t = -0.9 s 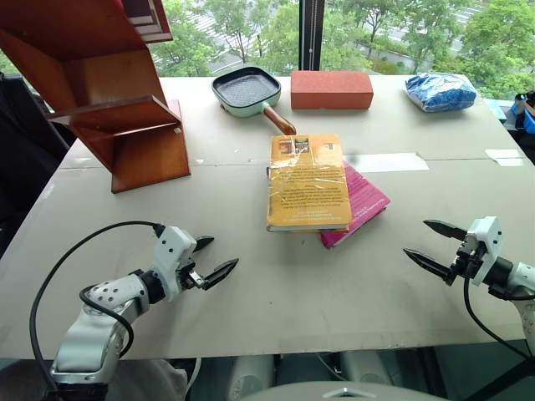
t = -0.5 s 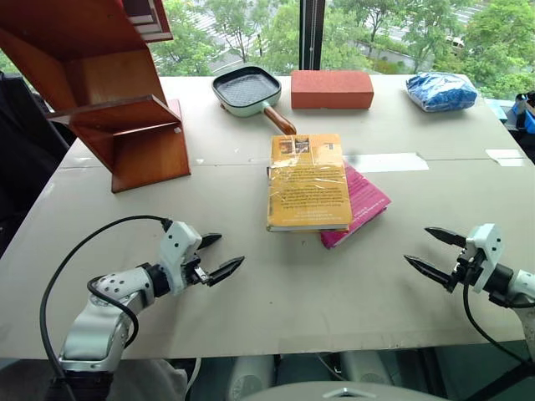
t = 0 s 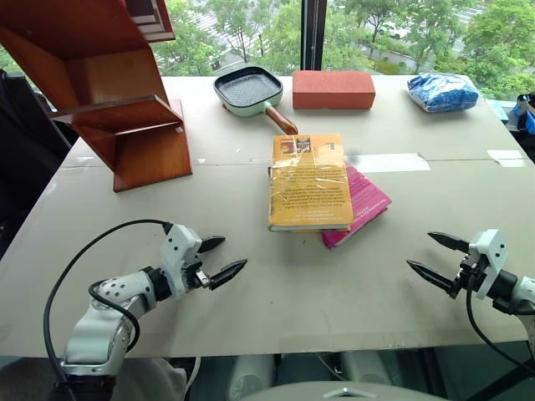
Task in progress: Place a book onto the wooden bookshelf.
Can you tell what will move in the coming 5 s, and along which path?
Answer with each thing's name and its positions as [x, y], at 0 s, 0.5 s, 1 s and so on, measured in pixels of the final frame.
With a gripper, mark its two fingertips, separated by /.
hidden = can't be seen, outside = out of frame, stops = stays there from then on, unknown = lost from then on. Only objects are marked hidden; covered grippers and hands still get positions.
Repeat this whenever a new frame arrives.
yellow book: [308, 181] [308, 181] [311, 180] [312, 114] [188, 44] [122, 40] [111, 60] [107, 83] [111, 83] [116, 84] [119, 84]
left gripper: [247, 260]/[226, 238] [276, 220]/[260, 211] [288, 200]/[277, 203] [283, 158]/[275, 162] [134, 64]/[139, 77] [72, 47]/[79, 64] [61, 58]/[73, 85] [55, 71]/[74, 110] [117, 122]/[132, 156] [200, 195]/[189, 197] [250, 239]/[224, 221]
right gripper: [406, 260]/[427, 233] [409, 249]/[432, 212] [408, 248]/[434, 208] [403, 223]/[428, 181] [381, 165]/[404, 124] [374, 133]/[395, 94] [373, 132]/[394, 93] [372, 136]/[394, 97] [377, 174]/[399, 139] [385, 218]/[407, 188] [390, 244]/[412, 217]

